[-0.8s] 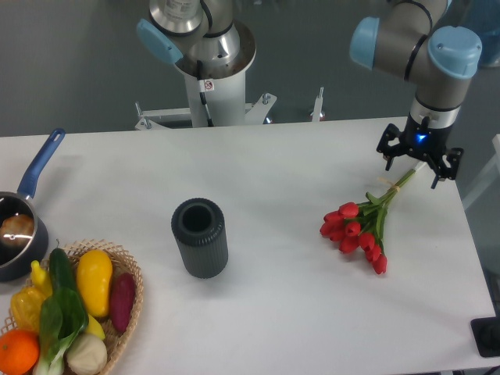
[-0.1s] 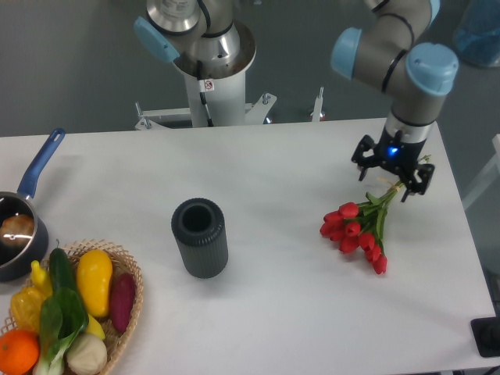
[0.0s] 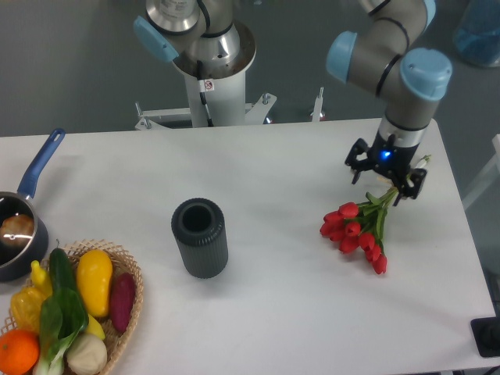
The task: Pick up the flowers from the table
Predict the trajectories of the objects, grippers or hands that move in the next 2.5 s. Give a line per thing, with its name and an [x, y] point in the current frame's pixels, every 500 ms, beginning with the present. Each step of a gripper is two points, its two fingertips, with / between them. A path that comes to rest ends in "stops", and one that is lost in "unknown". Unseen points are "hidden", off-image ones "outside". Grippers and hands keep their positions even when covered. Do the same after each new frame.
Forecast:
red tulip bouquet: [366, 222] [366, 222] [366, 222] [366, 223] [378, 223] [399, 219]
gripper: [396, 200]/[357, 180] [387, 210]/[350, 190] [387, 222]/[351, 201] [374, 226]/[354, 214] [378, 219]/[378, 219] [401, 215]/[401, 215]

